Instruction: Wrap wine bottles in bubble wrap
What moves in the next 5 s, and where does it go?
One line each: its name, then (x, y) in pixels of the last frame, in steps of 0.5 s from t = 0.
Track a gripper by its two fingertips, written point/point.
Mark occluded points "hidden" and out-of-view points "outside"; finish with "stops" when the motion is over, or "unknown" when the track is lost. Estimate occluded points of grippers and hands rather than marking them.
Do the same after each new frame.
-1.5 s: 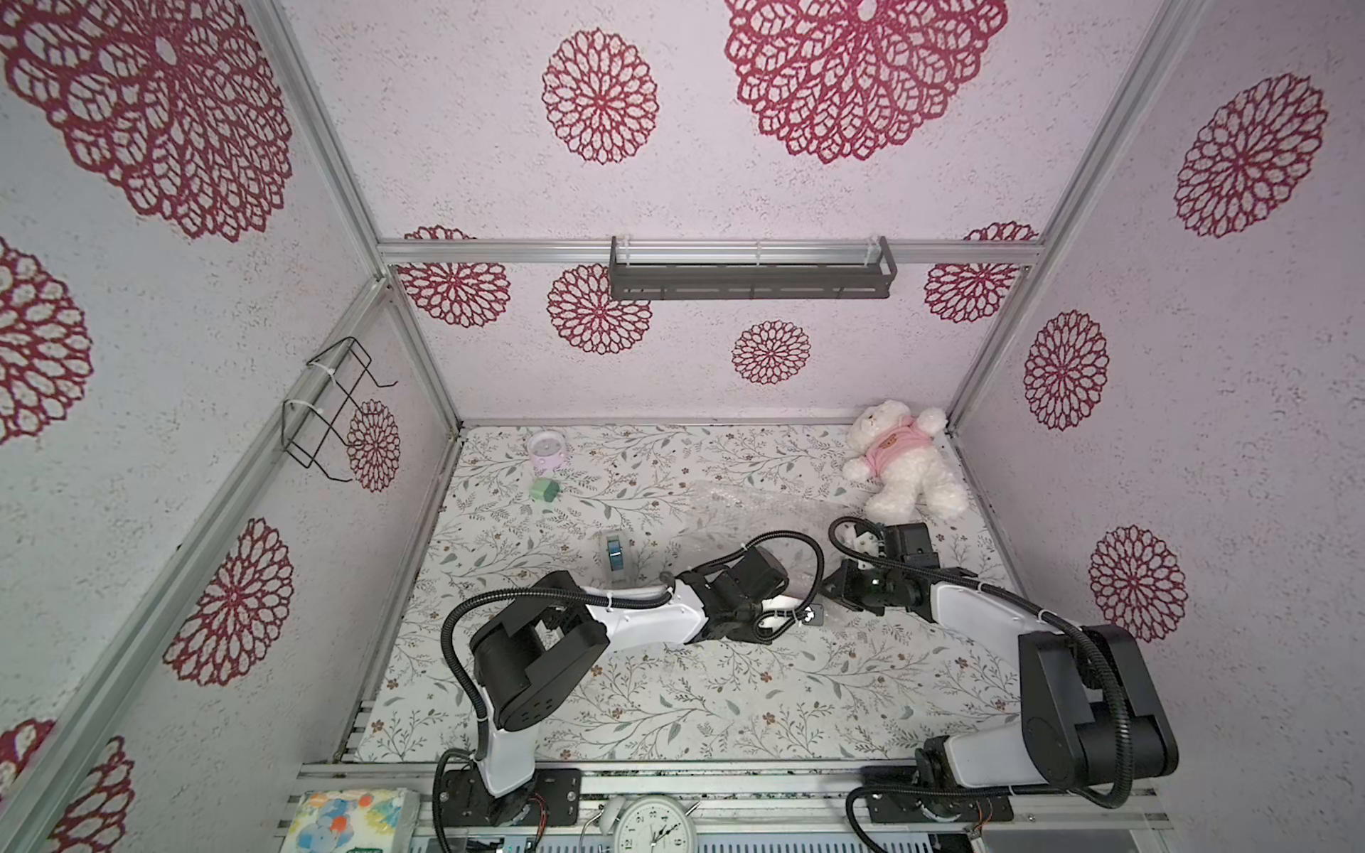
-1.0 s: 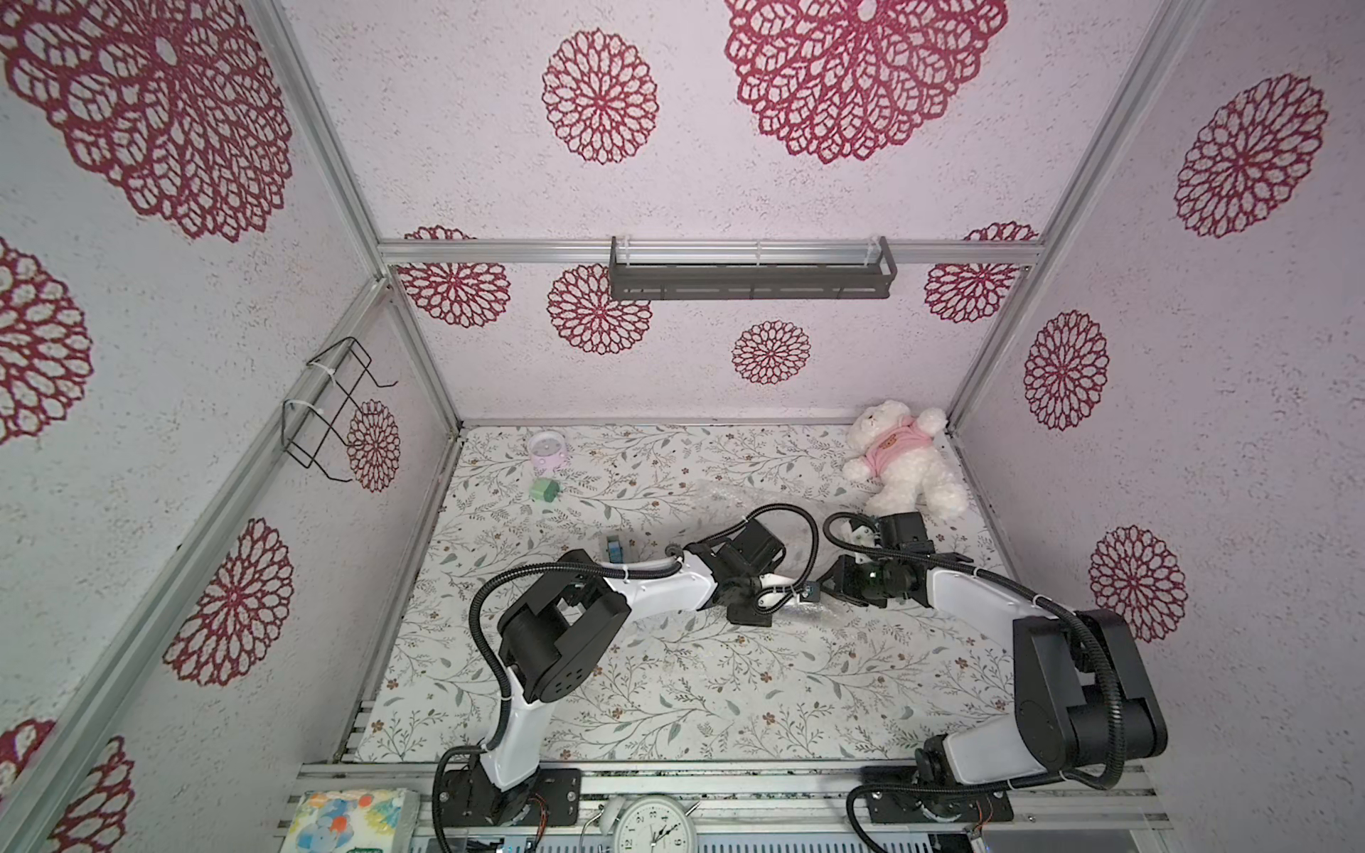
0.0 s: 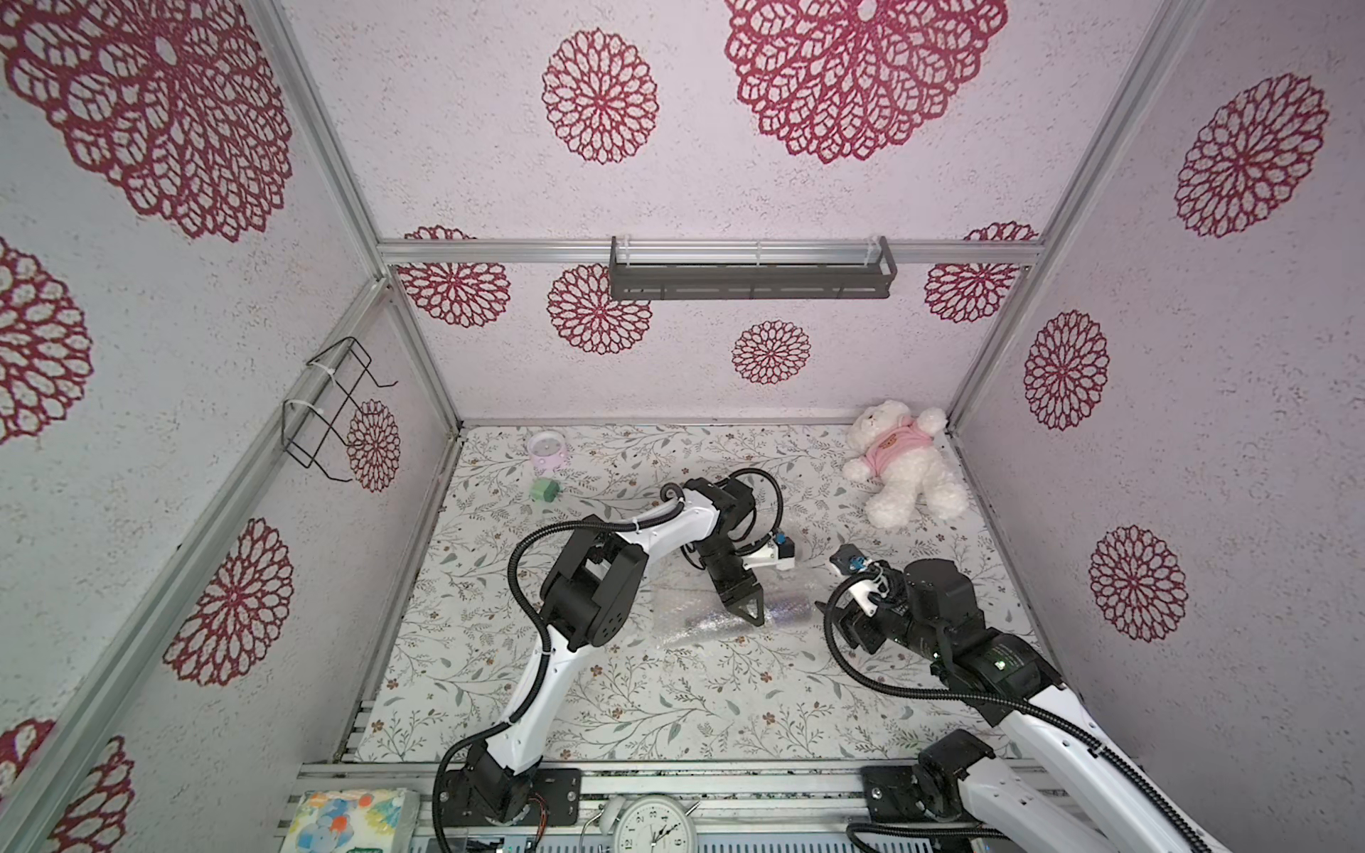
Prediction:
bubble-wrapped wine bottle: (738, 618) (729, 627) (721, 635) (719, 633) (714, 633) (728, 640) (741, 648) (747, 650) (748, 652) (749, 659) (745, 666)
robot's left gripper: (751, 610)/(760, 626) (744, 621)/(755, 629) (742, 622)/(753, 628) (739, 618)/(750, 625) (716, 587)/(738, 604) (639, 518)/(677, 556) (689, 566)/(709, 623) (723, 616)/(715, 672) (737, 625)/(729, 653) (737, 626)/(730, 656) (739, 647)/(731, 679)
robot's right gripper: (817, 606)/(846, 573) (784, 650)/(794, 604) (768, 646)/(768, 600) (764, 641)/(763, 610) (761, 664)/(764, 634) (750, 667)/(759, 644) (746, 663)/(757, 650) (746, 662)/(757, 651) (747, 656)/(757, 644) (785, 607)/(811, 599) (813, 634)/(822, 634)

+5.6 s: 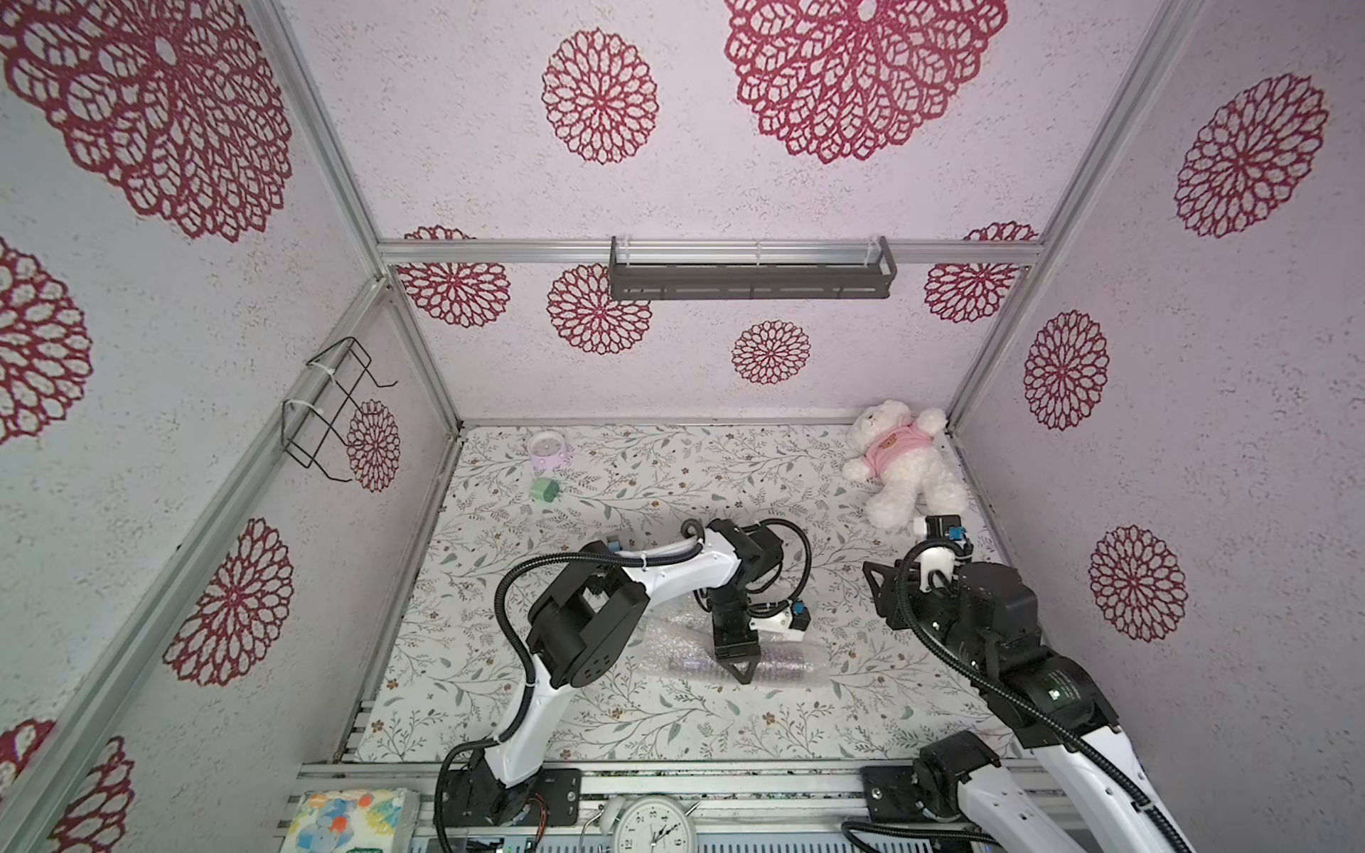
bubble-wrapped wine bottle: (742, 661) (727, 659) (721, 659) (721, 659) (719, 650) (717, 640) (714, 631) (744, 644) stops
robot's left gripper: (742, 656)/(746, 680) (743, 654)/(755, 667) (742, 654)/(756, 662) (743, 654)/(756, 659) (733, 642)/(755, 648) (700, 596)/(726, 609) (594, 523)/(639, 550) (665, 590)/(681, 643) (722, 620)/(718, 664) (739, 624)/(732, 659) (746, 643)/(745, 648)
robot's right gripper: (860, 567)/(890, 565) (781, 639)/(803, 597) (784, 679)/(783, 629) (770, 671)/(774, 625) (764, 666)/(764, 631) (762, 669)/(763, 637) (757, 665)/(761, 638) (751, 658)/(759, 640) (746, 655)/(756, 643) (747, 655)/(756, 642) (759, 627)/(778, 610)

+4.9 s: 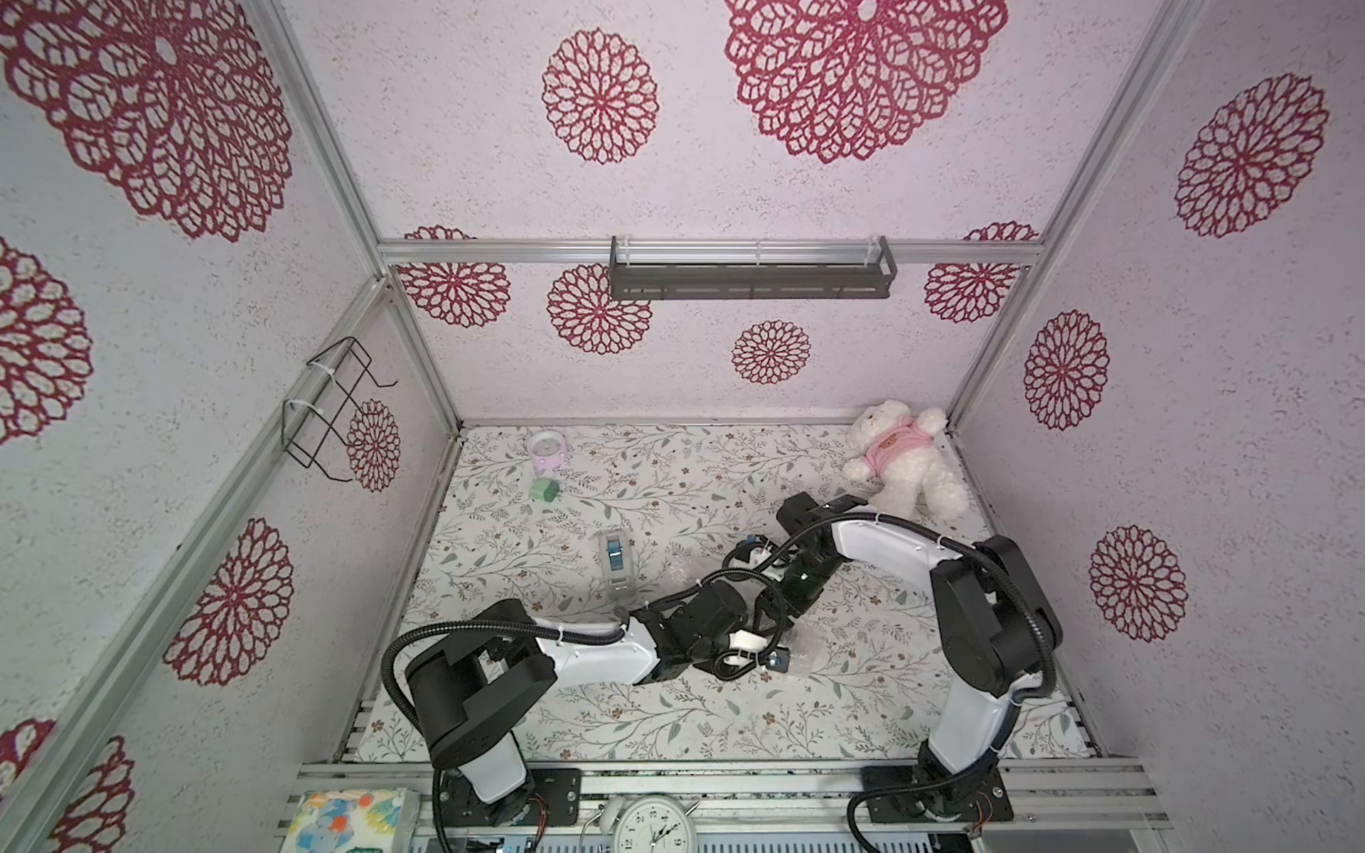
bubble-wrapped wine bottle: (749, 650) (749, 658) (749, 650) (749, 635) (749, 629) (750, 627) (749, 631) (748, 629) stops
robot's left gripper: (748, 636)/(747, 640) (741, 646)/(738, 661) (742, 616)/(739, 646) (740, 596)/(734, 631) (746, 599)/(738, 635) (753, 605)/(745, 637) (739, 637)/(736, 645) (737, 617)/(732, 648) (748, 588)/(744, 626) stops
robot's right gripper: (757, 635)/(775, 618) (764, 615)/(788, 600) (751, 623)/(773, 610) (749, 605)/(773, 592) (775, 594)/(803, 588) (777, 609)/(784, 607) (781, 588)/(782, 588) (769, 592)/(770, 591) (760, 584)/(761, 583) (762, 574)/(779, 562) (787, 588)/(810, 581)

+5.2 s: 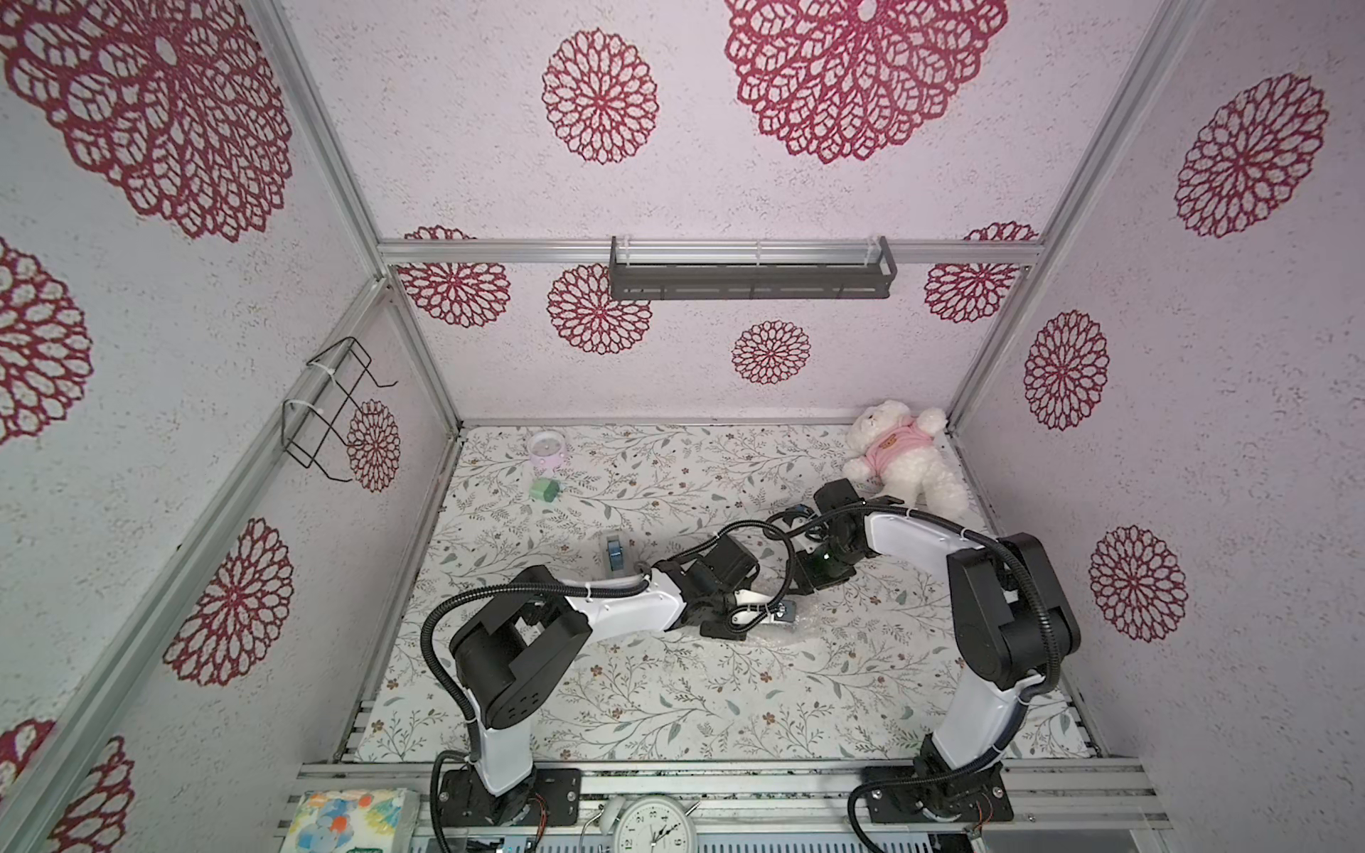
bubble-wrapped wine bottle: (744, 621) (743, 631) (740, 638) (733, 638) (726, 641) (717, 650) (714, 654) (714, 655) (727, 642) (744, 619) (744, 591)
robot's left gripper: (747, 599)/(744, 630) (746, 613)/(743, 644) (746, 628)/(744, 659) (744, 636)/(747, 660) (743, 642)/(750, 655) (740, 644)/(749, 651) (737, 643)/(747, 648) (718, 627)/(738, 637) (656, 551)/(690, 571) (593, 524)/(641, 526) (686, 570)/(731, 558)
robot's right gripper: (787, 590)/(807, 584) (793, 581)/(795, 581) (798, 588)/(799, 587) (814, 550)/(842, 541) (801, 621)/(825, 586) (772, 662)/(775, 610) (755, 664)/(752, 624) (753, 676)/(751, 643) (743, 678)/(753, 652) (741, 638)/(763, 634) (731, 590)/(751, 599)

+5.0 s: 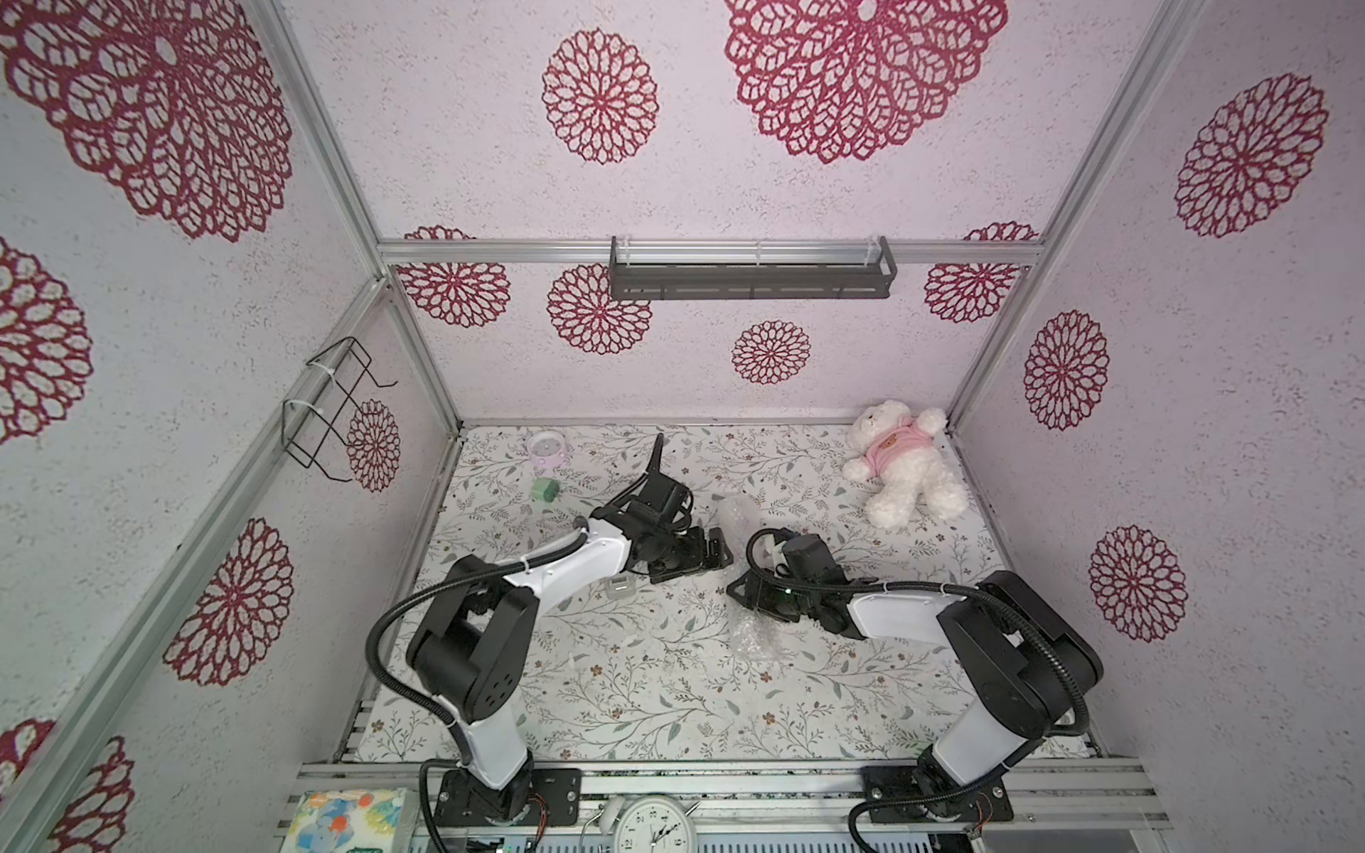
bubble-wrapped wine bottle: (744, 591) (744, 589) (744, 586) (744, 586) (744, 586) (744, 586) (744, 582) (742, 569) stops
robot's left gripper: (686, 570)/(731, 558) (712, 566)/(752, 552) (726, 567)/(752, 556) (723, 566)/(753, 555) (712, 569)/(755, 557) (707, 552)/(753, 543) (571, 542)/(616, 522) (571, 588)/(581, 572) (587, 596)/(594, 585) (598, 585)/(604, 575) (597, 583)/(603, 573)
robot's right gripper: (731, 590)/(751, 599) (728, 586)/(748, 595) (725, 583)/(754, 594) (748, 582)/(788, 595) (770, 579)/(796, 586) (769, 567)/(789, 572) (694, 551)/(714, 550) (633, 588)/(654, 589) (617, 584)/(638, 585) stops

